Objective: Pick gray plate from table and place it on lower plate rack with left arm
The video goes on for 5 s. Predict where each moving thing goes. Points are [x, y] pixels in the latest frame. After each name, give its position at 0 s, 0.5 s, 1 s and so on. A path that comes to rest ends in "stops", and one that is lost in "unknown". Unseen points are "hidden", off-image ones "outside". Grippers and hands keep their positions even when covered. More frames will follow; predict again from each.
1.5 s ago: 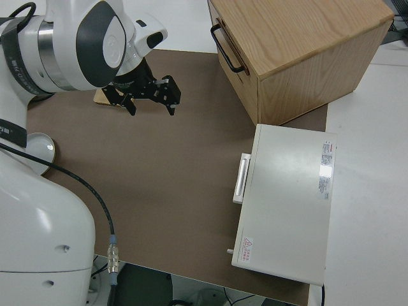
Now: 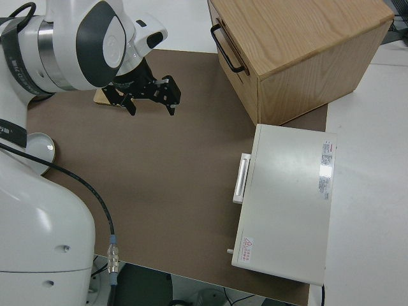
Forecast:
gray plate: [34, 154] [34, 154] [34, 154] [34, 154] [34, 154] [34, 154] [32, 151] [30, 148] [28, 145] hidden hidden

